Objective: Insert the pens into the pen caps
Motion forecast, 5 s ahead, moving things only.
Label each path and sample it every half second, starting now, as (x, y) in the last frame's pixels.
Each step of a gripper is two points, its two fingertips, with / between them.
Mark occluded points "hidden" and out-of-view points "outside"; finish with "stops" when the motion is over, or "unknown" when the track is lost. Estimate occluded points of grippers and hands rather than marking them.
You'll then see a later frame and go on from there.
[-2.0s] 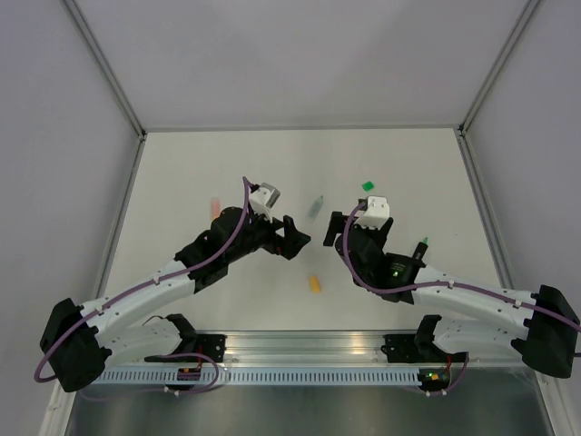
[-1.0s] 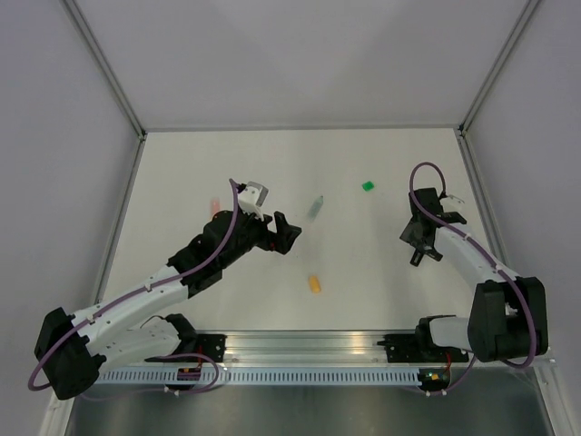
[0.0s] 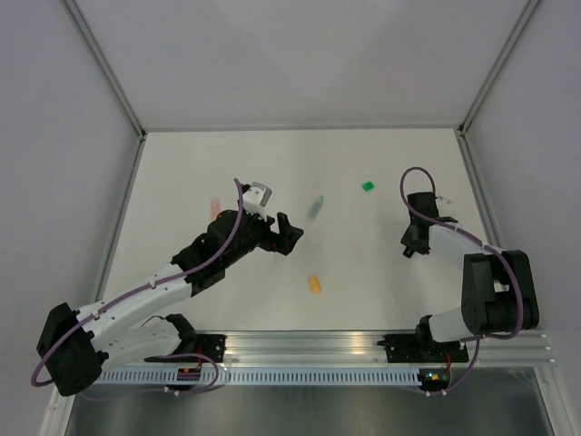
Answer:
black highlighter with green tip: (413, 243) (389, 232) (361, 224) (339, 233) (330, 233) (323, 235) (328, 237) (333, 248) (328, 254) stops
robot's left gripper: (276, 219)/(302, 230) (296, 230)/(317, 243) (312, 237)/(324, 251) (317, 245)/(329, 257) (317, 245)/(329, 255) (320, 246)/(324, 249) (326, 251)/(326, 251) (331, 264)/(331, 264) (331, 265)/(331, 274) (333, 270)/(333, 277) (333, 272)/(333, 273)
robot's right gripper: (410, 245)/(416, 248) (384, 228)/(390, 231) (360, 225)/(363, 228) (335, 235)/(340, 238) (327, 236)/(331, 239) (318, 237)/(323, 240) (325, 227)/(336, 231) (326, 233)/(328, 232) (316, 242)/(318, 240) (313, 244)/(315, 242) (309, 245)/(323, 236)

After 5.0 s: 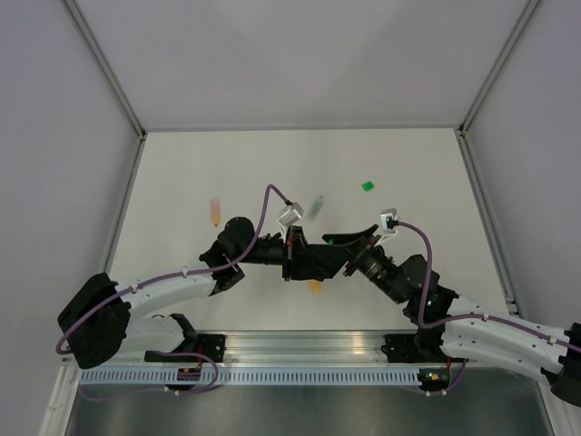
black highlighter with green tip: (324, 255) (307, 235) (274, 219) (273, 220) (272, 220) (272, 220) (272, 220) (280, 224) (279, 223) (270, 221) (262, 218)
green pen cap: (368, 186) hidden (368, 186) (368, 186) (368, 186) (368, 186) (367, 185) (320, 163) (294, 152) stops
robot's left gripper: (333, 272)/(333, 273) (314, 244)/(315, 245) (283, 223)/(285, 224) (282, 225)/(284, 225) (282, 225)/(284, 225) (282, 225)/(284, 225) (282, 225)/(284, 225) (293, 234)/(295, 235) (284, 225)/(286, 225) (271, 222)/(273, 222) (269, 222)/(271, 222)
robot's right gripper: (309, 245)/(323, 236) (357, 166)/(384, 182) (379, 156)/(396, 173) (371, 176)/(382, 188) (368, 179)/(379, 190) (367, 182)/(377, 192) (370, 187)/(370, 187) (373, 206)/(373, 206) (348, 179)/(367, 184) (302, 142)/(323, 137) (291, 140)/(308, 142)

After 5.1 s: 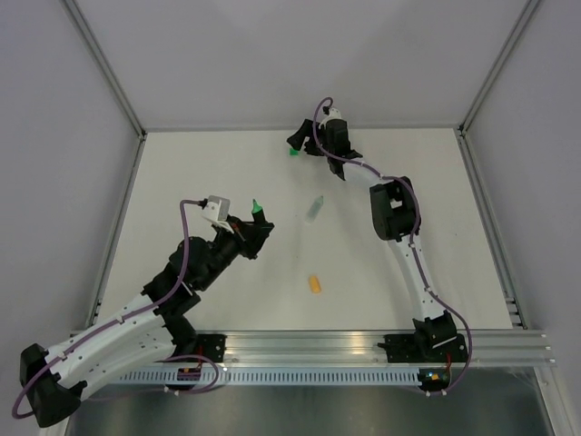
black highlighter with green tip: (260, 218) (259, 218) (257, 218) (254, 217) (252, 217) (250, 218) (250, 218) (246, 217) (242, 218) stops
green pen cap: (294, 152) (293, 152) (287, 157) (279, 163) hidden (275, 163) (275, 167) (288, 198) hidden (292, 213) hidden
robot's left gripper: (269, 222)/(271, 222) (269, 222)/(271, 222) (268, 222)/(270, 222) (264, 220)/(266, 221) (263, 220)/(265, 221) (262, 221)/(264, 222) (262, 221)/(264, 222) (258, 220)/(260, 221) (254, 220)/(256, 220) stops
robot's right gripper: (289, 141)/(306, 144) (284, 141)/(298, 146) (277, 153)/(293, 151) (264, 168)/(280, 162) (266, 165)/(281, 161) (273, 164)/(279, 163) (275, 168)/(280, 167) (290, 203)/(294, 202) (286, 212)/(299, 209) stops

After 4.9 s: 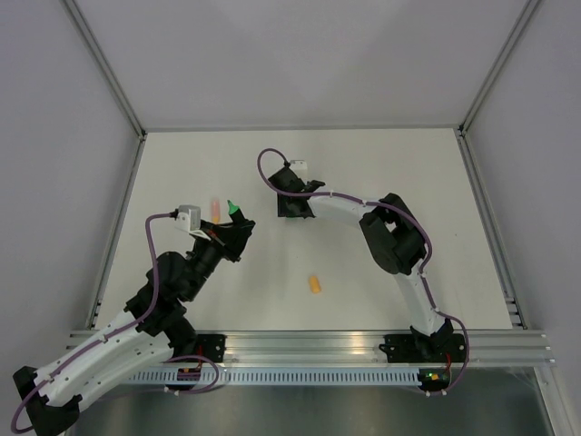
black highlighter with green tip: (238, 218) (237, 218) (237, 218) (242, 219) (263, 224) (280, 230) (283, 231) (283, 231) (282, 231) (279, 233) (276, 233)
green pen cap: hidden hidden hidden hidden hidden hidden (283, 191) (279, 203) (280, 206) (277, 214) (275, 214)
robot's left gripper: (251, 219)/(252, 220) (250, 219)/(252, 220) (250, 220)/(252, 220) (255, 221)/(257, 222) (276, 231)/(278, 231) (291, 237)/(293, 238) (293, 237)/(295, 238) (293, 237)/(295, 238) (292, 235)/(294, 236) (287, 238)/(289, 239) (285, 239)/(287, 240)
robot's right gripper: (287, 210)/(301, 210) (292, 210)/(304, 210) (293, 211)/(303, 211) (295, 211)/(301, 211) (310, 176)/(318, 176) (303, 175)/(311, 174) (279, 192)/(287, 190) (276, 202)/(284, 199) (277, 205)/(285, 203) (274, 213)/(283, 211) (268, 216)/(281, 213)

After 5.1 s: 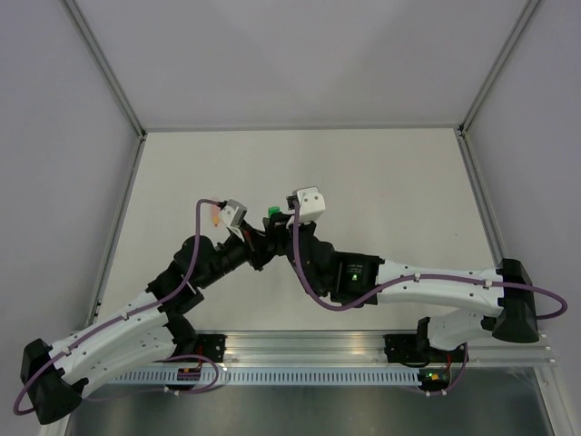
black highlighter with green tip: (275, 233) (277, 233) (288, 245) (294, 255) (294, 258) (294, 259) (295, 261) (295, 264) (294, 267) stops
green pen cap: (274, 213) (276, 213) (287, 228) (295, 241) (295, 244) (295, 245) (295, 247) (296, 251) (296, 254) stops
robot's left gripper: (286, 237)/(287, 238) (290, 236)/(292, 237) (303, 253)/(303, 255) (306, 263)/(307, 265) (307, 265)/(307, 267) (307, 265)/(307, 267) (307, 267)/(307, 270) (306, 272)/(306, 275) stops
robot's right gripper: (265, 218)/(282, 214) (267, 218)/(299, 207) (282, 215)/(298, 198) (278, 233)/(284, 222) (276, 236)/(280, 228) (278, 232)/(282, 225) (279, 232)/(280, 230) (280, 237)/(280, 237) (283, 239)/(283, 239) (285, 243)/(285, 243) (289, 243)/(289, 243)

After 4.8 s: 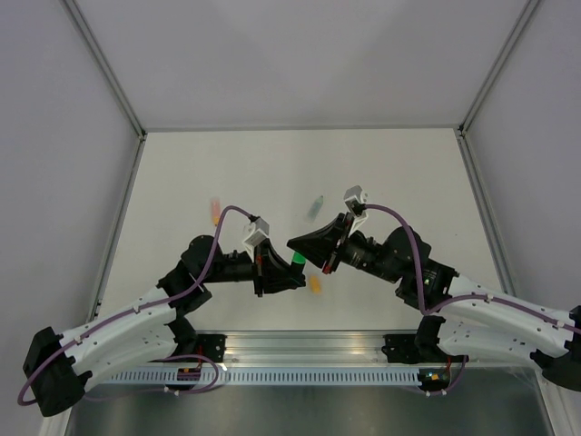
green pen cap: (300, 256) (301, 256) (302, 250) (302, 244) (299, 247) (297, 248) (297, 248) (297, 250) (301, 257) (302, 254) (304, 253)
robot's left gripper: (305, 276)/(306, 278) (307, 276)/(307, 278) (309, 273)/(310, 275) (311, 263)/(311, 265) (309, 267)/(309, 270) (309, 268)/(309, 271) (309, 268)/(309, 271) (309, 269)/(308, 271) (309, 277)/(308, 280) (310, 276)/(310, 278) (310, 272)/(310, 274)
robot's right gripper: (287, 244)/(287, 244) (288, 242)/(288, 242) (292, 236)/(292, 236) (294, 222)/(303, 212) (280, 235)/(290, 219) (280, 240)/(289, 223) (281, 237)/(287, 226) (283, 236)/(285, 232) (290, 245)/(290, 243) (290, 242)/(291, 241) (296, 240)/(296, 239)

